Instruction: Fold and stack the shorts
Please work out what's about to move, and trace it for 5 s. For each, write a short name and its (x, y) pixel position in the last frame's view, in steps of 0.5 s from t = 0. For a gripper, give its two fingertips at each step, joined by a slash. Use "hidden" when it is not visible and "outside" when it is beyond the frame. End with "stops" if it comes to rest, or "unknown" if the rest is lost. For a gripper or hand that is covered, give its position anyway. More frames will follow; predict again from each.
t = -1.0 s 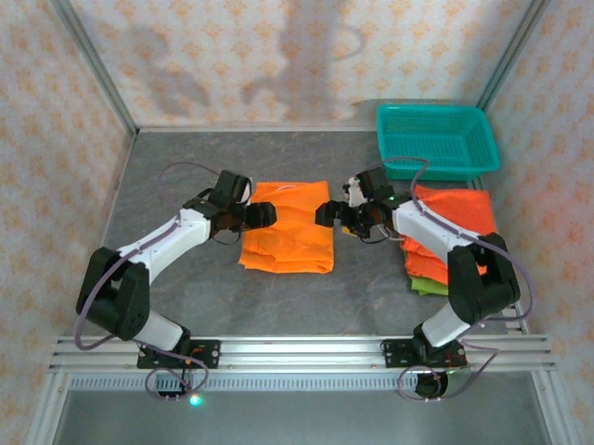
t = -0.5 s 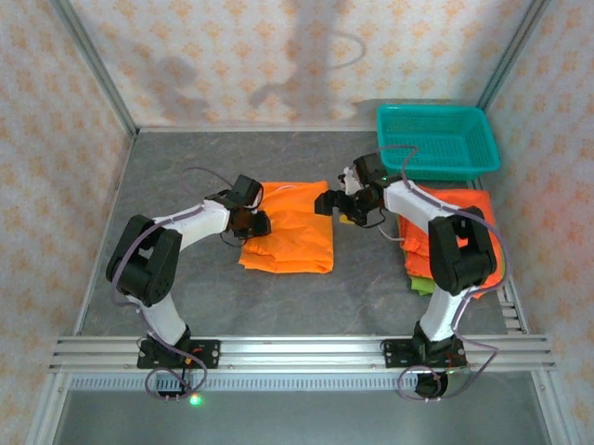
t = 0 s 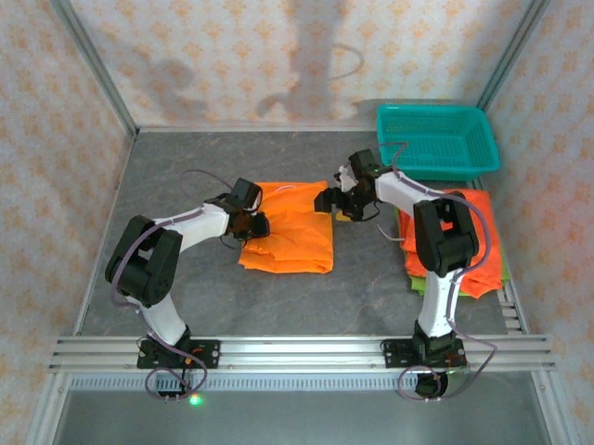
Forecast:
folded orange shorts: (289, 227) (289, 227) (289, 228) (289, 228) (290, 229) (321, 235) (353, 240) (373, 232) (392, 224) (412, 217) (428, 218)
robot's left gripper: (260, 233)/(265, 232) (260, 232)/(265, 231) (260, 232)/(265, 231) (260, 232)/(266, 231) (247, 218)/(270, 214) (235, 213)/(263, 209) (235, 215)/(263, 212) stops
robot's right gripper: (316, 211)/(336, 217) (315, 213)/(331, 219) (317, 216)/(326, 221) (319, 219)/(319, 220) (323, 222)/(323, 222) (344, 225)/(344, 225) (381, 218)/(382, 217) (398, 203)/(398, 203) (409, 196)/(410, 196) (423, 184)/(424, 184) (457, 179)/(457, 179)

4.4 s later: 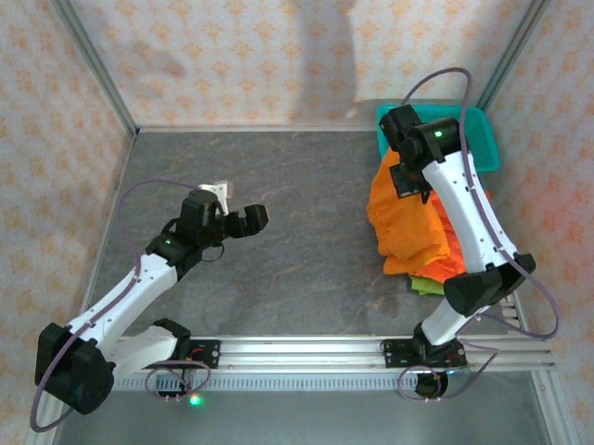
folded orange shorts: (408, 217) (425, 218) (441, 219) (459, 225) (468, 230) stops
robot's left gripper: (237, 216)/(264, 211) (238, 217)/(266, 213) (239, 213)/(267, 209) (240, 213)/(268, 208) (238, 214)/(266, 209) (234, 213)/(263, 208) (227, 214)/(257, 209) (182, 210)/(219, 204) (166, 211)/(200, 203) (156, 217)/(190, 206) (170, 212)/(203, 205)
robot's right gripper: (420, 186)/(420, 186) (451, 179)/(452, 179) (472, 181)/(472, 180) (482, 193)/(495, 188) (452, 160)/(490, 173) (410, 200)/(435, 220) (401, 213)/(422, 236) (420, 188)/(448, 204) (411, 202)/(440, 214) (404, 199)/(435, 207) (402, 200)/(433, 206)

